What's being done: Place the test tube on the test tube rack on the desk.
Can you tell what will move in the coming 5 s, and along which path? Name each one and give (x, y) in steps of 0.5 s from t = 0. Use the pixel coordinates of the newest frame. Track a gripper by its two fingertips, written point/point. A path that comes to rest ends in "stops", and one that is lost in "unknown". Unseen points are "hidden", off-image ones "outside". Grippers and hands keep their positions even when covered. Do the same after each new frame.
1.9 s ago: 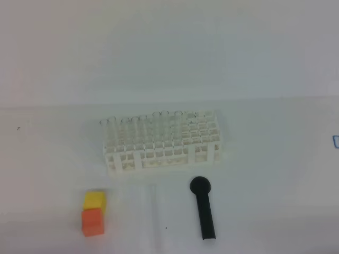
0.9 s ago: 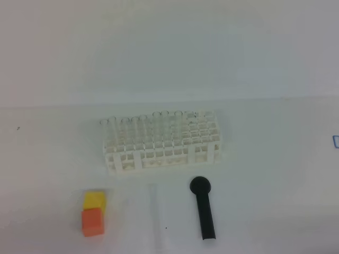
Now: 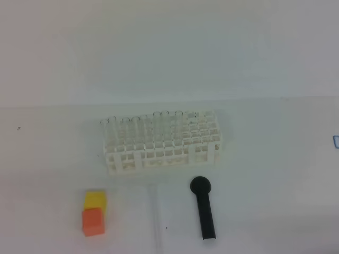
clear glass test tube: (156, 219) (156, 219) (156, 219) (156, 219) (156, 219) (162, 208) (231, 62) (327, 99) (333, 79) (336, 63) (333, 47)
left gripper: outside outside (129, 224)/(136, 223) (141, 236)/(160, 233) (151, 242)/(168, 238) (155, 225)/(166, 224) (231, 106)/(222, 97) (338, 137)/(334, 105) (338, 56)/(337, 36) (338, 8)/(338, 0) (338, 2)/(337, 0)

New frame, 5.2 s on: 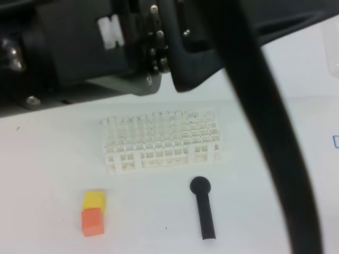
clear glass test tube: (332, 40) (297, 78) (275, 79) (254, 79) (206, 139) (167, 183) (163, 169) (189, 207) (196, 207) (193, 202) (192, 197)
left gripper: (338, 0)/(336, 0) (301, 125)/(287, 104) (275, 132)/(265, 108) (248, 139)/(243, 113) (208, 187)/(204, 166) (176, 224)/(172, 206) (175, 210)/(171, 194) (195, 253)/(191, 238) (204, 253)/(199, 238) (204, 250)/(199, 231) (201, 241)/(196, 225)
right gripper: outside outside outside outside outside outside outside (327, 253)/(328, 240) (285, 222)/(286, 180) (200, 204)/(201, 171) (149, 185)/(150, 167)

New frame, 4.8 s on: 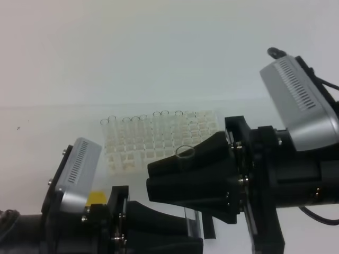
clear glass test tube: (191, 200) (192, 193) (194, 187) (214, 156) (277, 113) (281, 158) (282, 154) (282, 151) (285, 146) (286, 145) (287, 144)
left gripper: (202, 247)/(198, 229) (200, 234)/(193, 220) (202, 237)/(191, 218) (180, 248)/(172, 226) (82, 253)/(77, 237) outside outside outside (29, 253)/(20, 244) outside outside
right gripper: (148, 189)/(149, 170) (150, 179)/(152, 162) (152, 171)/(154, 155) (174, 136)/(179, 121) (236, 88)/(245, 70) (242, 135)/(250, 118) (245, 131)/(252, 116) (247, 127)/(255, 114) (250, 122)/(259, 110) (252, 121)/(261, 109) (253, 119)/(263, 108)

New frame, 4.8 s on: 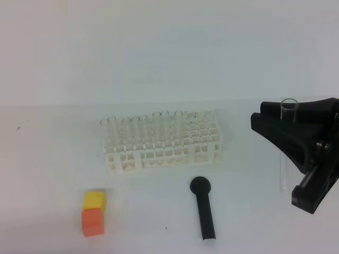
clear glass test tube: (287, 146) (287, 142) (271, 134) (250, 125) (230, 116) (196, 108) (190, 112) (193, 111) (191, 110) (187, 111) (186, 113)
right gripper: (252, 121)/(262, 110) (255, 117)/(265, 106) (243, 108)/(253, 99) (228, 98)/(238, 91) (212, 88)/(222, 83) (182, 83)/(192, 79) (177, 88)/(187, 85) (181, 87)/(190, 84) (178, 87)/(187, 84) (174, 88)/(183, 85) (173, 88)/(182, 84)

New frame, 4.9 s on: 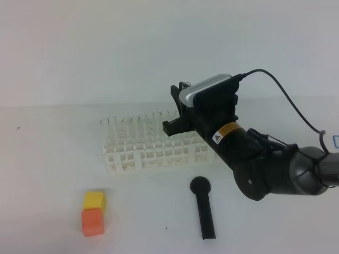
clear glass test tube: (186, 111) (186, 119) (187, 127) (187, 131) stops
right gripper: (173, 88)/(182, 85) (172, 86)/(183, 81) (172, 83)/(184, 77) (187, 49)/(196, 44) (215, 23)/(221, 18) outside outside outside outside outside outside

